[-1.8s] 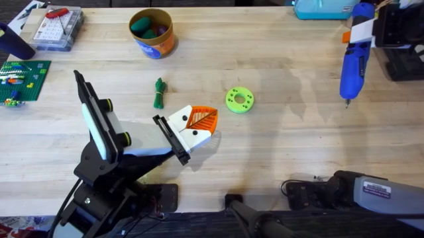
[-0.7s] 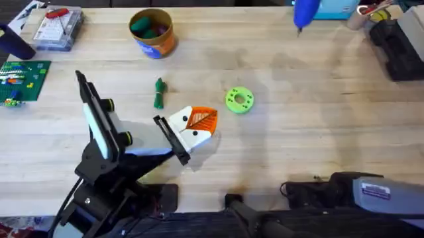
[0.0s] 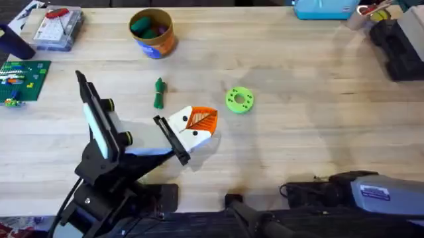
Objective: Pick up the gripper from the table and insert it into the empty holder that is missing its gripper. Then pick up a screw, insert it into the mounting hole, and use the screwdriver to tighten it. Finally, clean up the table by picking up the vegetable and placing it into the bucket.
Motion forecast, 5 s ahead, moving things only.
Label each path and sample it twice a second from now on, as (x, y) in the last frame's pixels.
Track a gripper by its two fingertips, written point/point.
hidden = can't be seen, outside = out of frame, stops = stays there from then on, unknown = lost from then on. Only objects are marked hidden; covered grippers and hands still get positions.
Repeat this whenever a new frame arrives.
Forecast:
blue electric screwdriver: hidden (203, 3) (195, 7) (194, 18) (192, 28) (183, 36) (177, 39) (175, 44) (178, 50) (176, 55) (174, 58)
right gripper: outside outside outside outside (181, 8)/(183, 0) (170, 24)/(165, 3) (166, 39)/(152, 11) (164, 52)/(151, 21) (169, 65)/(156, 36) (167, 73)/(156, 44) (165, 77)/(155, 48)

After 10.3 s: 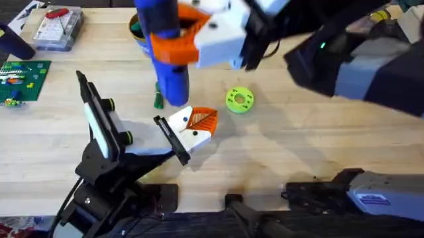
blue electric screwdriver: (165, 40) (185, 23) (217, 38) (242, 52) (267, 65) (292, 78) stops
left gripper: (216, 110)/(217, 112) (216, 110)/(217, 112) (216, 110)/(217, 112) (213, 107)/(214, 109) (209, 104)/(211, 106) (206, 100)/(208, 102) (179, 86)/(198, 94) (151, 72)/(188, 85) (140, 72)/(182, 84) (139, 81)/(179, 89) (138, 91)/(176, 95)
right gripper: (152, 45)/(144, 18) (178, 0)/(174, 0) (198, 20)/(201, 11) (224, 42)/(227, 31) (250, 63)/(253, 51) (276, 85)/(279, 71) (283, 64)/(291, 46) (290, 43)/(303, 20) (295, 44)/(313, 19) (300, 59)/(321, 36) (304, 75)/(329, 53)

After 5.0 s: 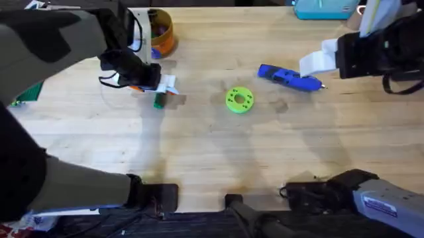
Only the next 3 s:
left gripper: (138, 91)/(176, 95) (140, 95)/(176, 99) (140, 95)/(176, 99) (138, 95)/(175, 99) (130, 89)/(170, 92) (121, 82)/(164, 85) (114, 77)/(160, 79)
right gripper: (304, 75)/(329, 53) (304, 75)/(329, 53) (304, 75)/(329, 53) (303, 77)/(327, 56) (306, 76)/(336, 62) (308, 76)/(344, 68) (311, 75)/(351, 73)

